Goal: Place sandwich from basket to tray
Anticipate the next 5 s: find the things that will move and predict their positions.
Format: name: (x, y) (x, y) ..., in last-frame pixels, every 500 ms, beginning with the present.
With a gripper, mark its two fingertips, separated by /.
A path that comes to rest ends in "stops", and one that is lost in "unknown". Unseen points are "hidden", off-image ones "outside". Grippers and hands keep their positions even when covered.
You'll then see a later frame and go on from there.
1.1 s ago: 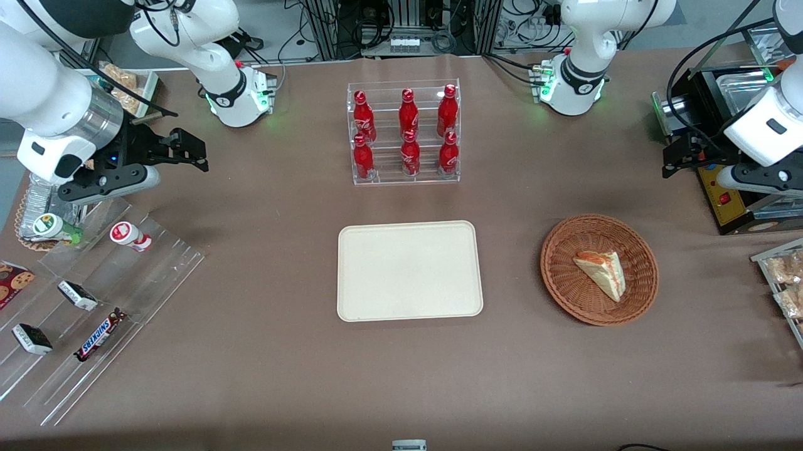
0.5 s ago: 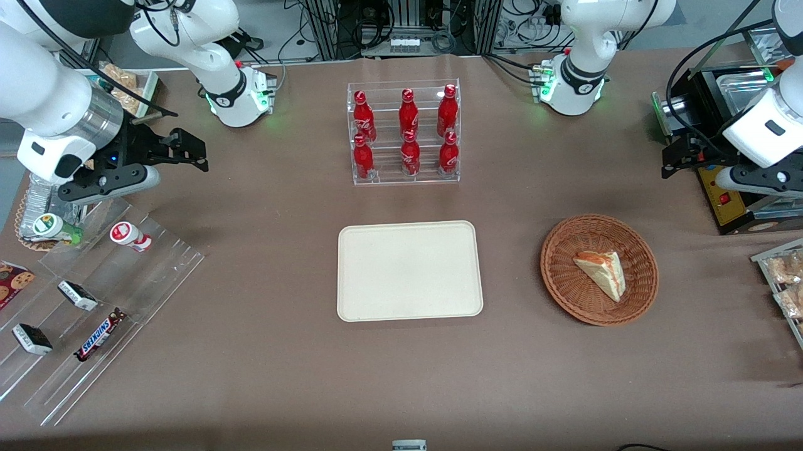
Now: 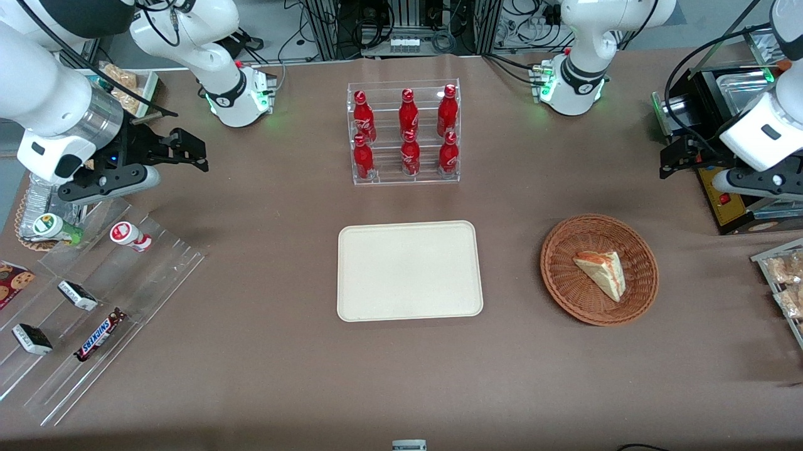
triangular sandwich: (604, 273) (604, 273) (604, 273) (604, 273) (599, 275) (551, 280) (471, 281) (419, 272) stops
gripper: (662, 176)/(713, 181) (626, 217)/(669, 222) (603, 245)/(636, 235) (605, 271)/(623, 246) (602, 272)/(609, 261) (554, 276)/(559, 272) (456, 269)/(461, 267) (416, 254)/(421, 253) (404, 261)/(423, 258) (423, 246)/(461, 239) (525, 235)/(569, 229)

